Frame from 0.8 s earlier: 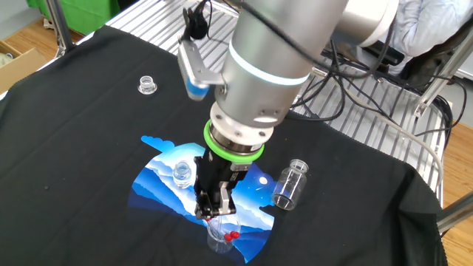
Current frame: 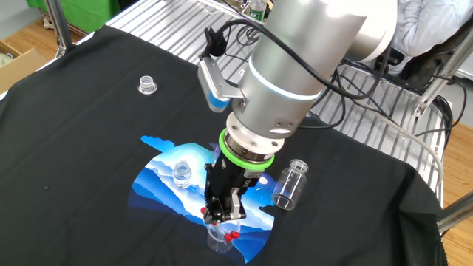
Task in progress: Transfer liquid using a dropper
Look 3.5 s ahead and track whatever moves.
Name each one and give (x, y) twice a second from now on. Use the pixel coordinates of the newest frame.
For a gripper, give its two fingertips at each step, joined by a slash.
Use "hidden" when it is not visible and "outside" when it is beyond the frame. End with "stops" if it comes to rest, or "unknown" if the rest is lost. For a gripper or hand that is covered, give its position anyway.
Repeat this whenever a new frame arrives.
gripper: (210, 220)/(210, 219) (210, 218)/(210, 217) (211, 224)/(209, 216) (216, 218)/(212, 209) (228, 202)/(223, 194) (223, 171)/(217, 165) (206, 148)/(205, 148) (196, 143)/(196, 143)

